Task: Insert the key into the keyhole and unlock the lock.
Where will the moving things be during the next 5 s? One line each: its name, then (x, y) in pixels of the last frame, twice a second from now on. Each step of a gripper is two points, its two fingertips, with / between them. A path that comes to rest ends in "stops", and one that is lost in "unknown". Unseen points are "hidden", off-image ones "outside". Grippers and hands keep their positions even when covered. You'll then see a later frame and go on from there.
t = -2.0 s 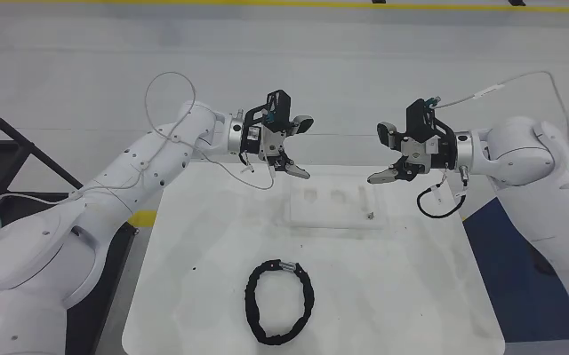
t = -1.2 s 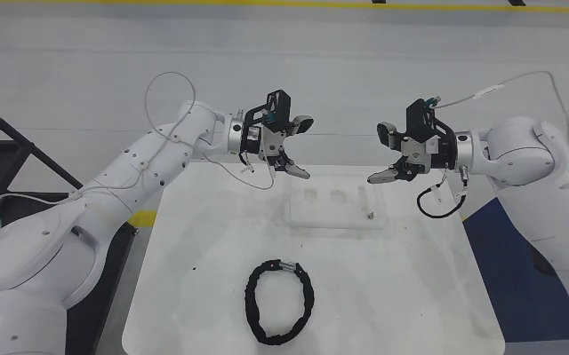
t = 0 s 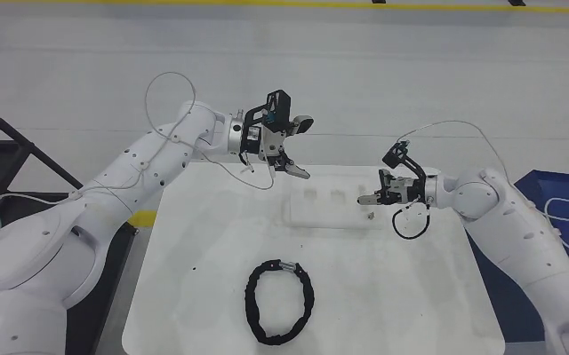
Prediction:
small silver key: (370, 216) (370, 216) (370, 216) (370, 216) (370, 216) (370, 215) (370, 214) (369, 211) (365, 205) (368, 199) (372, 193)
robot's right gripper: (358, 203)/(376, 179) (355, 212)/(384, 195) (352, 214)/(388, 207) (348, 217)/(384, 213) (357, 216)/(373, 215) (362, 217)/(373, 217) (367, 217)/(369, 216) (368, 211)/(369, 211) (364, 203)/(365, 203) (362, 198)/(363, 198) (373, 190)/(373, 190)

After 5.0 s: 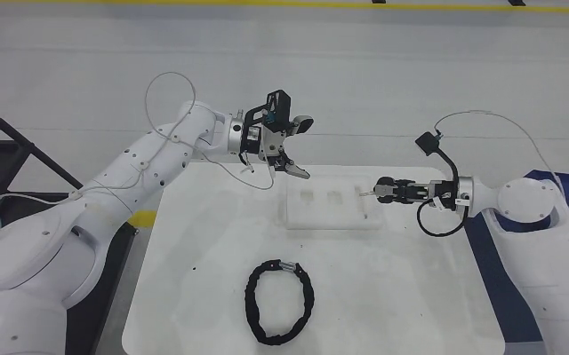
robot's left gripper: (312, 121)/(309, 179) (311, 121)/(309, 179) (296, 168)/(291, 220) (290, 208)/(277, 261) (287, 219)/(275, 268) (288, 220)/(276, 269) (287, 240)/(278, 289) (286, 242)/(277, 289) (289, 254)/(285, 278) (288, 263)/(288, 265) (299, 258)/(299, 260)

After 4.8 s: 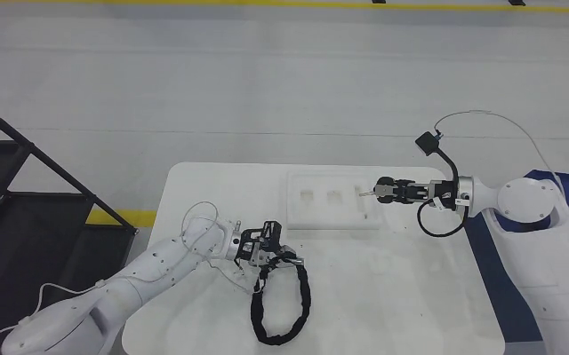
small silver key: (372, 193) (368, 214) (373, 232) (376, 227) (378, 227) (380, 226) (379, 226) (377, 226) (375, 228) (372, 230) (369, 229)
black chain lock: (280, 300) (286, 289) (317, 259) (331, 254) (332, 251) (333, 248) stops
robot's left gripper: (296, 260)/(296, 261) (306, 252)/(305, 254) (333, 240)/(332, 242) (348, 231)/(347, 233) (347, 230)/(346, 232) (351, 230)/(350, 232) stops
robot's right gripper: (372, 190)/(373, 190) (369, 210)/(369, 210) (373, 229)/(374, 228) (376, 224)/(377, 224) (379, 222)/(379, 221) (378, 224)/(379, 223) (372, 224)/(373, 223) (373, 221)/(374, 220) (371, 226)/(372, 226) stops

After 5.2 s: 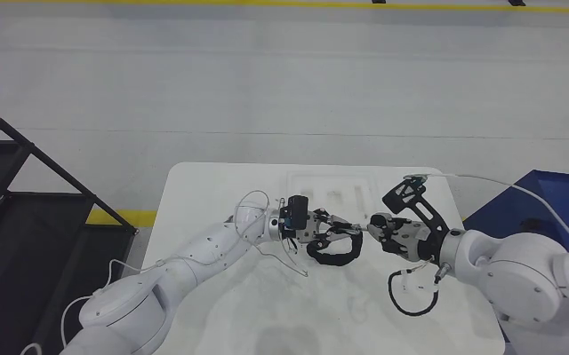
robot's right gripper: (367, 228)/(367, 227) (365, 228)/(365, 227) (362, 239)/(363, 238) (361, 238)/(361, 237) (361, 238)/(361, 237) (359, 238)/(359, 238) (358, 237)/(359, 236) (356, 235)/(356, 235) (346, 234)/(360, 224) (355, 248)/(369, 209) (374, 265)/(384, 206)

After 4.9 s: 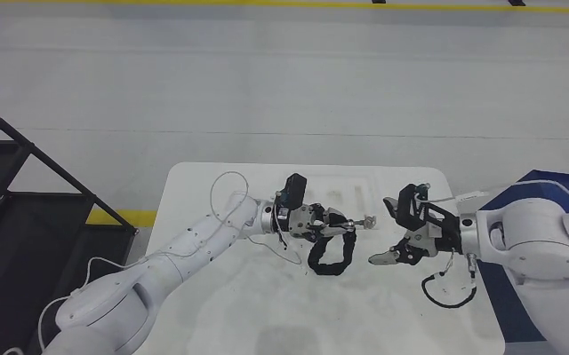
small silver key: (364, 223) (367, 221) (366, 215) (365, 211) (367, 219) (366, 229) (364, 232) (363, 233) (360, 231) (352, 239) (337, 247)
black chain lock: (332, 249) (334, 249) (335, 246) (335, 244) (336, 247) (335, 250) (334, 251) (332, 253) (340, 258) (337, 264) (329, 268)
robot's left gripper: (348, 224)/(348, 226) (352, 227)/(352, 229) (350, 219)/(350, 221) (353, 216)/(353, 218) (355, 224)/(355, 226) (354, 233)/(354, 234) (352, 233)/(351, 234) (353, 232)/(352, 233) (353, 231)/(353, 233) (340, 239)/(339, 241) (322, 248)/(322, 250)
robot's right gripper: (371, 266)/(381, 207) (371, 264)/(383, 204) (362, 271)/(377, 204) (357, 278)/(369, 211) (367, 266)/(381, 200) (365, 246)/(372, 209) (363, 236)/(366, 224) (359, 233)/(359, 232) (355, 227)/(355, 226) (358, 244)/(375, 204) (369, 248)/(388, 199)

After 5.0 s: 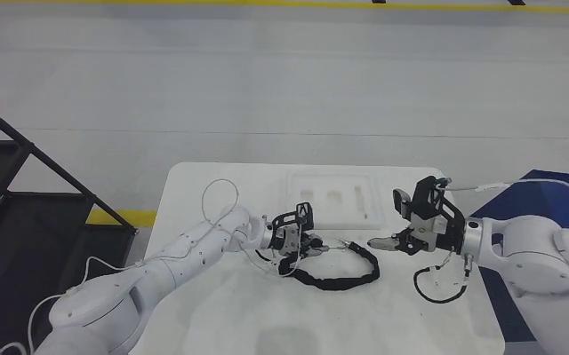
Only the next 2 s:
small silver key: (337, 247) (336, 260) stops
robot's left gripper: (322, 248)/(322, 250) (321, 221)/(322, 263) (307, 158)/(309, 211) (302, 122)/(304, 179) (302, 122)/(305, 179)
robot's right gripper: (369, 248)/(388, 199) (363, 245)/(376, 196) (365, 208)/(373, 158) (369, 171)/(377, 122) (369, 170)/(377, 122)

